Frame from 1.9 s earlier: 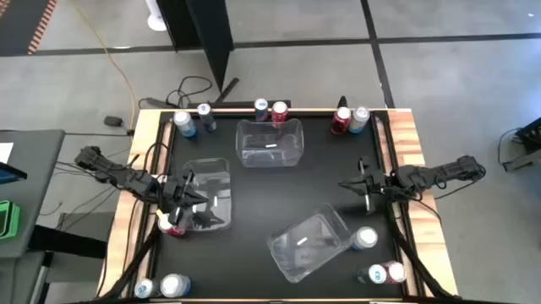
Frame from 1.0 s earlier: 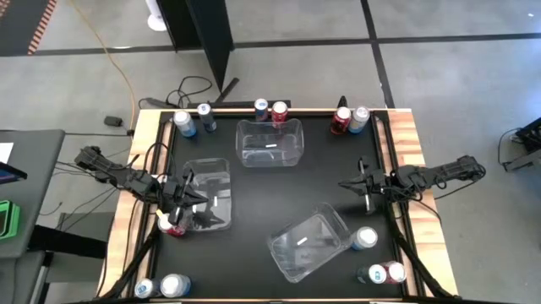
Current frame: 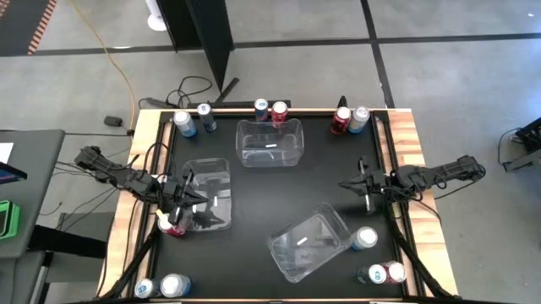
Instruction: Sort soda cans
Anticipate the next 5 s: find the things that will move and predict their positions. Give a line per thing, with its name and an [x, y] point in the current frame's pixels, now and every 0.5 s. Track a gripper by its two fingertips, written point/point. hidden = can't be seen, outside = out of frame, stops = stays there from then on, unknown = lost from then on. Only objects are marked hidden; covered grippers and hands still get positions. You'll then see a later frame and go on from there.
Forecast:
left gripper: [208, 199]/[208, 201] [208, 199]/[208, 201] [206, 194]/[206, 196] [201, 183]/[201, 185] [195, 172]/[195, 174] [189, 160]/[190, 162] [186, 153]/[187, 155] stops
right gripper: [338, 185]/[338, 183] [354, 156]/[355, 154] [364, 131]/[367, 128] [363, 119]/[369, 114] [353, 120]/[361, 112] [343, 120]/[354, 111] [335, 121]/[349, 112] [329, 120]/[349, 116] stops

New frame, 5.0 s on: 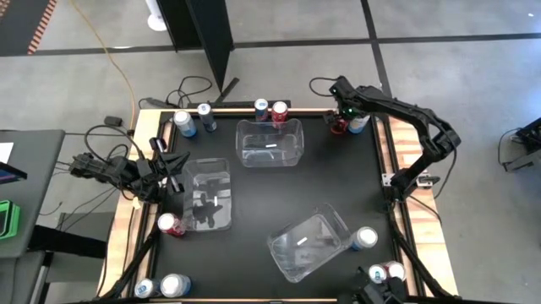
red soda can: [341, 121] [341, 121] [341, 121] [338, 123] [334, 127] [331, 130] [329, 127] [314, 122] [298, 121] [285, 124] [282, 128]
right gripper: [328, 123]/[350, 120] [330, 124]/[349, 122] [331, 124]/[348, 121] [329, 126]/[346, 123] [325, 130]/[341, 126] [324, 133]/[339, 126] [326, 135]/[334, 120] [315, 130]/[317, 115] [300, 129]/[300, 114] [285, 133]/[288, 118] [282, 136]/[286, 121]

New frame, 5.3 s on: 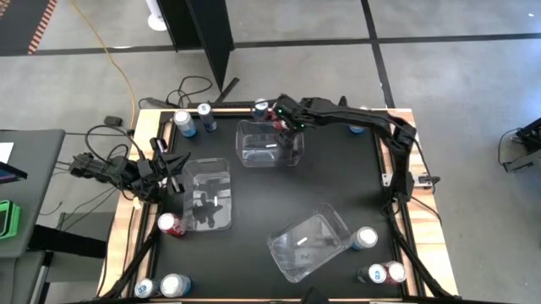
right gripper: [281, 139]/[285, 123] [281, 141]/[287, 126] [283, 142]/[289, 125] [284, 144]/[291, 123] [286, 138]/[294, 115] [303, 124]/[315, 105] [320, 116]/[338, 101] [333, 115]/[354, 106] [346, 115]/[370, 110] [345, 115]/[372, 114] [346, 116]/[372, 117]

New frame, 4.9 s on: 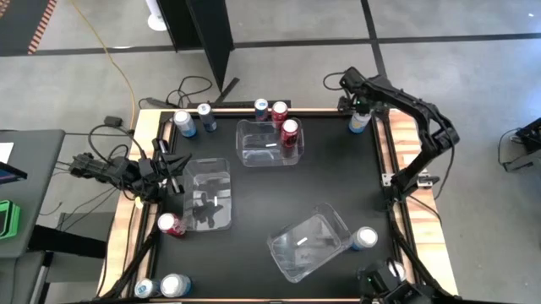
white and blue can: [358, 120] [358, 120] [358, 120] [358, 120] [357, 122] [348, 131] [339, 141] [329, 152] [323, 163] [320, 170] [317, 179]
right gripper: [345, 116]/[372, 117] [347, 116]/[370, 118] [350, 117]/[369, 119] [350, 117]/[369, 119] [348, 118]/[366, 121] [339, 127]/[357, 130] [329, 136]/[348, 141] [320, 148]/[338, 151] [315, 161]/[332, 162] [312, 170]/[328, 166] [314, 182]/[322, 172]

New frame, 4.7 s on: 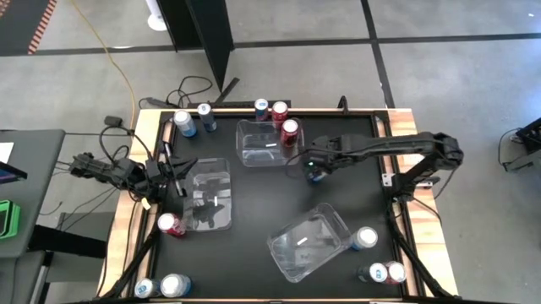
white and blue can: [319, 171] [315, 185] [312, 201] [314, 220] [316, 225] [317, 225] [319, 223] stops
right gripper: [312, 173]/[327, 166] [316, 190]/[318, 178] [319, 208]/[310, 192] [322, 227]/[310, 212] [323, 232]/[311, 217] [324, 231]/[312, 217] [326, 229]/[314, 214] stops

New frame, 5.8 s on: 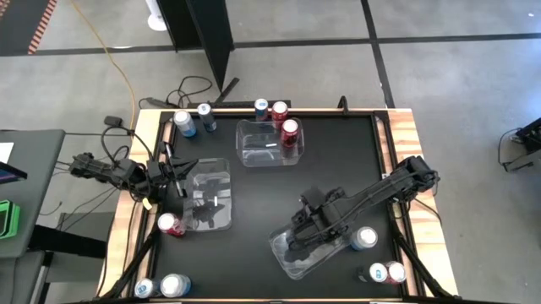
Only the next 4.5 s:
left gripper: [198, 159]/[199, 160] [198, 159]/[199, 160] [199, 159]/[200, 161] [201, 161]/[202, 163] [207, 165]/[208, 167] [211, 168]/[212, 170] stops
right gripper: [329, 230]/[310, 209] [330, 229]/[311, 207] [335, 230]/[319, 207] [350, 238]/[337, 214] [371, 251]/[368, 225] [368, 252]/[363, 225] [366, 252]/[360, 225] [364, 253]/[357, 227] [362, 253]/[354, 229] [361, 252]/[353, 229]

